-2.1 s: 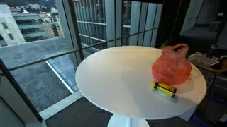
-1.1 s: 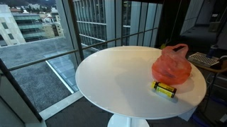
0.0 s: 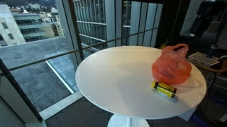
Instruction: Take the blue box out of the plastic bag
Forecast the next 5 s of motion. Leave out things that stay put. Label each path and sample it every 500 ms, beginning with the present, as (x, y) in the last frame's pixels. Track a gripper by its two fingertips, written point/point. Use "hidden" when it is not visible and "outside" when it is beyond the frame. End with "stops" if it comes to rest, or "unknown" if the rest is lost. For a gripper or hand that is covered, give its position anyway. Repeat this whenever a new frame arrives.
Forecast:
gripper: (198, 39)/(191, 42) (193, 41)/(185, 43) (187, 49)/(180, 51) (183, 56)/(178, 59) (180, 59)/(175, 62) (177, 59)/(171, 62) (177, 59)/(171, 62) (177, 60)/(171, 63) (174, 62)/(168, 65) (172, 62)/(166, 66) (171, 62)/(165, 66)

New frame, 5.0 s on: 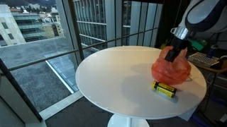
gripper: (171, 62)/(165, 66) (169, 62)/(164, 66) (169, 61)/(163, 65) (170, 62)/(164, 65) (171, 62)/(165, 65) (172, 63)/(166, 66) (173, 64)/(167, 67) (172, 66)/(167, 69) (172, 67)/(167, 71) stops

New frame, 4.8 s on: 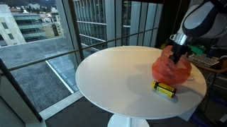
orange plastic bag: (171, 67) (172, 67) (171, 67) (171, 66) (170, 65) (169, 64) (168, 62) (166, 59) (163, 60) (158, 63) (159, 63)
blue box: hidden hidden hidden hidden hidden hidden (169, 59) (172, 54) (177, 55) (180, 59) (185, 60)
gripper: (172, 68)/(166, 71) (172, 69)/(167, 72) (172, 71)/(168, 74) (171, 71)/(168, 74) (171, 68)/(167, 70) (170, 64)/(167, 66) (170, 58)/(167, 59) (175, 52)/(172, 53) (181, 53)/(178, 55) (184, 56)/(182, 58) (188, 58)/(187, 60)

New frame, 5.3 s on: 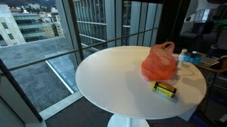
orange plastic bag: (159, 64) (159, 64) (159, 64) (159, 64) (158, 63) (154, 63) (148, 62) stops
blue box: (190, 59) (197, 56) (196, 60) (194, 65) (188, 69) (180, 70) (172, 69) (172, 70) (175, 74) stops
gripper: (193, 56)/(193, 58) (199, 53)/(200, 55) (200, 57)/(201, 58) (196, 62)/(196, 65) (191, 68)/(191, 70) (182, 68)/(182, 71) (174, 66)/(173, 69) (175, 68)/(174, 71) (178, 71)/(177, 74) (178, 69)/(178, 73) (179, 63)/(178, 68)

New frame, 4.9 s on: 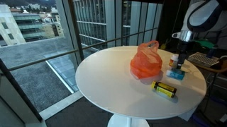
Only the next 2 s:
gripper: (179, 64)/(178, 69) (183, 60)/(180, 63) (189, 49)/(184, 53) (199, 34)/(194, 37) (203, 25)/(198, 27)

